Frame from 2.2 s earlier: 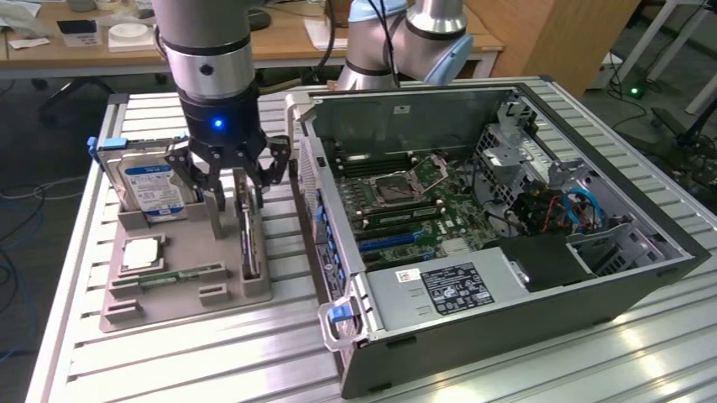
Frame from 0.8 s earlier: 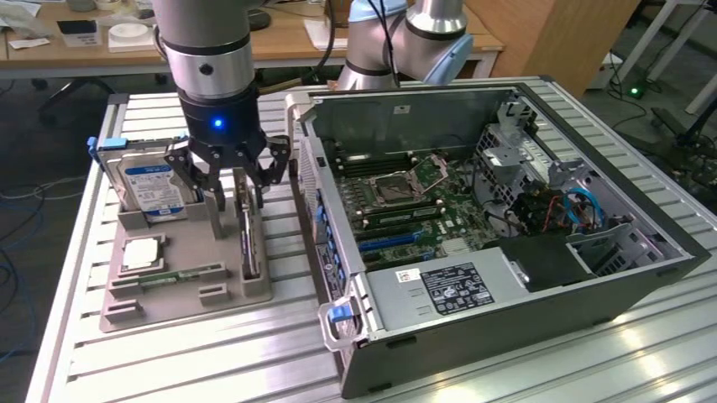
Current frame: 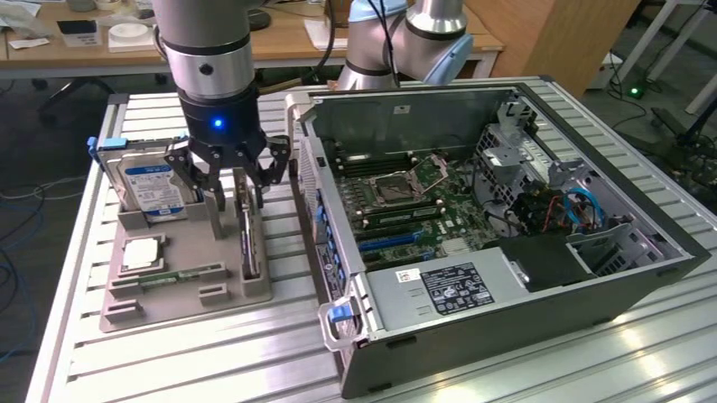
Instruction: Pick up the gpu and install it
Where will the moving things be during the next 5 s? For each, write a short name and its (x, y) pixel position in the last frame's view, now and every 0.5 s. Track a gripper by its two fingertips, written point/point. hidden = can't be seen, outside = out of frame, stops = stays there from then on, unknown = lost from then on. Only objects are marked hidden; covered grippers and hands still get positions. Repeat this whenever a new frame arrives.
gripper: (258, 205)/(224, 207) (258, 205)/(224, 208) (259, 210)/(224, 214) (260, 215)/(225, 219) (260, 218)/(226, 222) (261, 225)/(227, 229) (262, 229)/(228, 232) stops

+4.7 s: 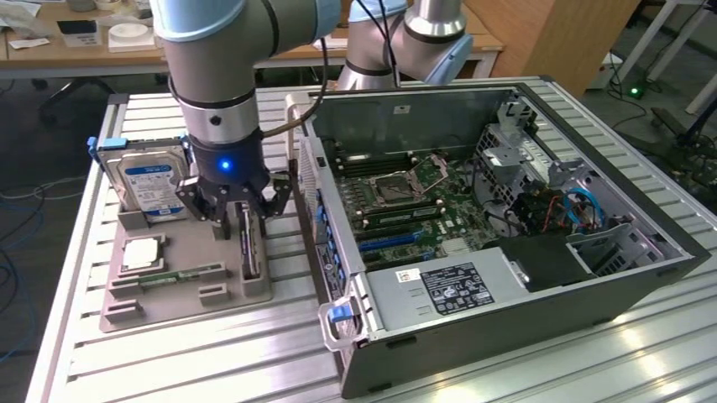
gripper: (262, 233)/(229, 236) (262, 236)/(230, 238) (263, 238)/(230, 241) (263, 239)/(231, 243) (263, 241)/(231, 244) (258, 242)/(237, 244) stops

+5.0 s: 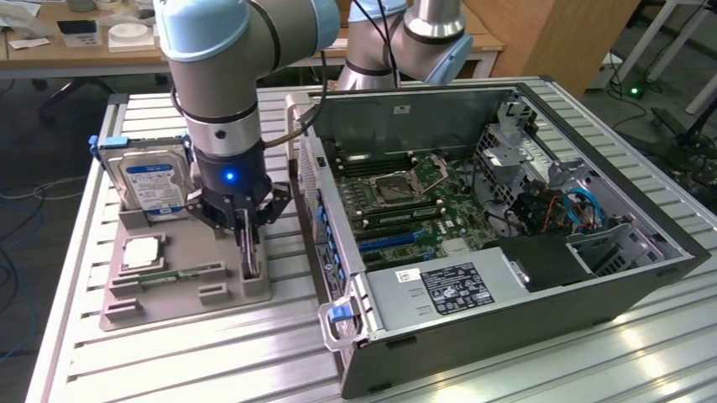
graphics card: (248, 228) (245, 222) (243, 214) (241, 205) (239, 197) (238, 194) (237, 191) (235, 183) (233, 174) (232, 165) (230, 155)
gripper: (255, 241)/(241, 242) (253, 232)/(240, 234) (252, 224)/(238, 225) (250, 215)/(236, 216) (249, 206)/(234, 207) (247, 201)/(232, 202) (245, 202)/(230, 203) (244, 199)/(229, 200) (243, 190)/(227, 192) (241, 180)/(225, 181) (239, 168)/(223, 169)

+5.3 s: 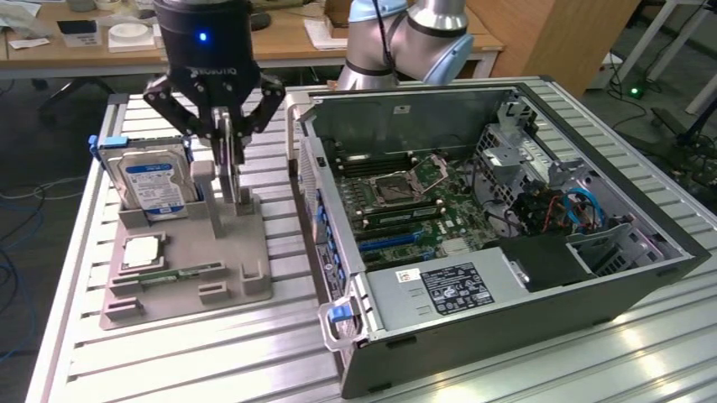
graphics card: (229, 147) (226, 135) (225, 127) (225, 123) (240, 122) (256, 120) (275, 119) (295, 118) (311, 117) (327, 116) (343, 115)
gripper: (238, 161)/(221, 162) (236, 148)/(219, 149) (234, 138)/(217, 139) (237, 137)/(219, 138) (249, 136)/(232, 137) (264, 135)/(247, 136) (282, 134)/(266, 134) (300, 132)/(284, 133) (315, 131)/(300, 132) (330, 130)/(315, 131) (344, 129)/(329, 130)

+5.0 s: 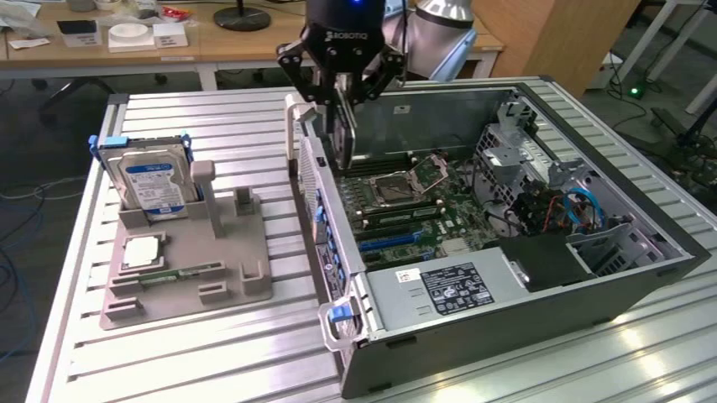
graphics card: (343, 115) (357, 114) (371, 114) (384, 113) (397, 113) (411, 112) (424, 111) (437, 110) (450, 109) (462, 109) (469, 109)
gripper: (344, 129)/(329, 130) (358, 128)/(343, 129) (371, 127)/(356, 128) (383, 126)/(369, 127) (395, 126)/(381, 126) (407, 125)/(393, 125) (420, 124)/(406, 125) (433, 123)/(420, 124) (446, 122)/(433, 123) (458, 122)/(445, 122) (466, 121)/(453, 122)

